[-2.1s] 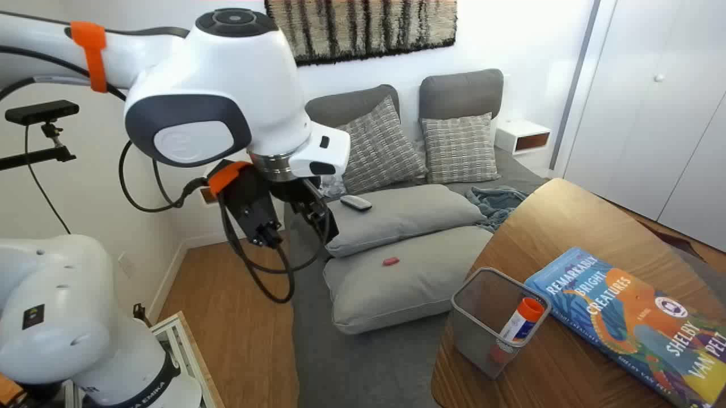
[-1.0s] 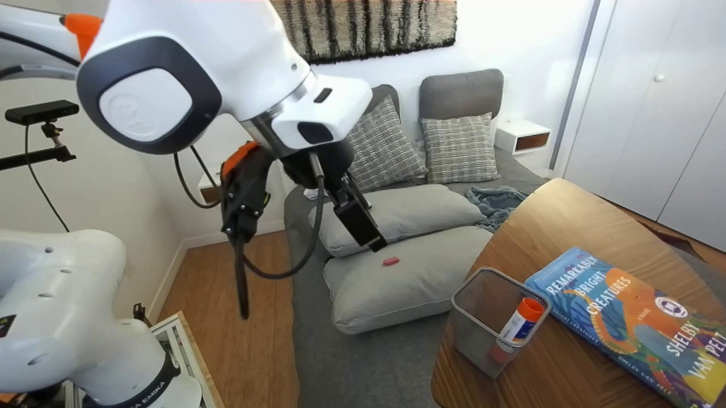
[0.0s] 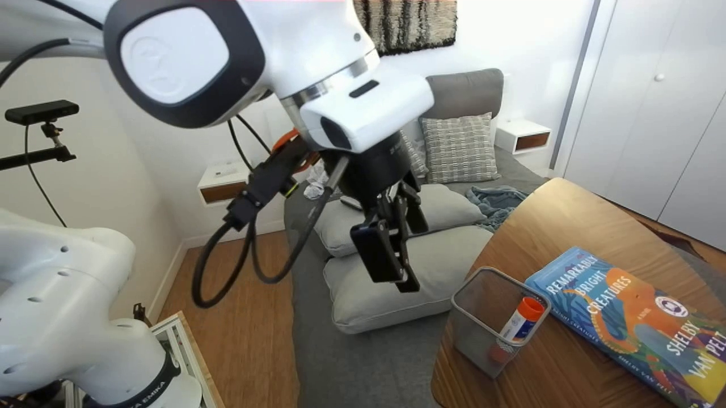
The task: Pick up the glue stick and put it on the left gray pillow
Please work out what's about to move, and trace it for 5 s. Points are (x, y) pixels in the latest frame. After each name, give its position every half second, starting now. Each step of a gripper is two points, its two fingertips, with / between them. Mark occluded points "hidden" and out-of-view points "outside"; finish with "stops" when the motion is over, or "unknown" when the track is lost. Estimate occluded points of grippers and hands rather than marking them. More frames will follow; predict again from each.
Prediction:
white glue stick with orange cap: (516, 331) (516, 331) (516, 331) (516, 331) (516, 331) (516, 331) (513, 329) (513, 329) (512, 330) (516, 324) (525, 305)
gripper: (411, 290)/(422, 236) (433, 299)/(466, 249) (443, 307)/(482, 258) (468, 306)/(524, 264) (481, 303)/(538, 275) (483, 318)/(536, 301) (486, 323)/(538, 308) (495, 315)/(535, 302) (502, 318)/(531, 308) (521, 315)/(524, 314) (532, 297)/(534, 296)

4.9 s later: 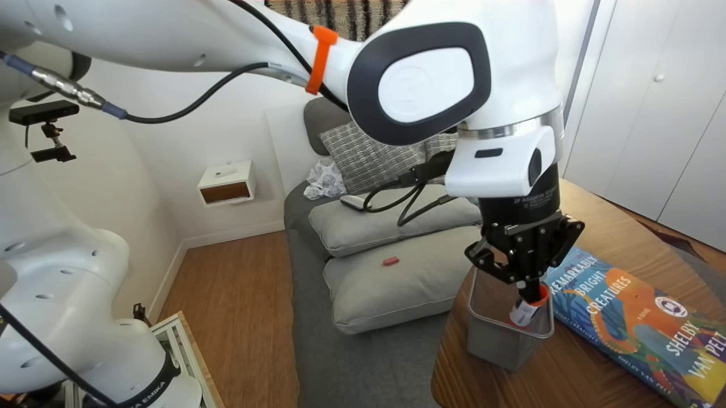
white glue stick with orange cap: (526, 311) (515, 267) (480, 194) (448, 165) (437, 156) (424, 151) (391, 150) (386, 154) (386, 158) (386, 162) hidden
gripper: (531, 302)/(532, 301) (521, 258)/(522, 257) (488, 169)/(489, 168) (453, 129)/(454, 128) (448, 144)/(449, 143) (438, 141)/(438, 140) (404, 145)/(404, 144) (398, 140)/(398, 139) (405, 148)/(405, 147) (394, 165)/(394, 164) (392, 171)/(392, 170)

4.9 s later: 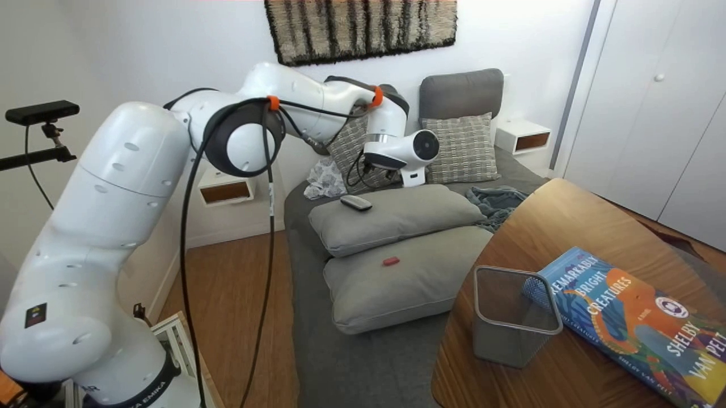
gripper: (392, 168)/(392, 168) (388, 183)/(388, 182) (390, 190)/(390, 189) (389, 203)/(389, 203) (378, 199)/(379, 199) (371, 202)/(372, 201) (373, 201)/(373, 201) (373, 202)/(373, 201) (383, 203)/(383, 203) (387, 209)/(388, 208) (393, 215)/(393, 215)

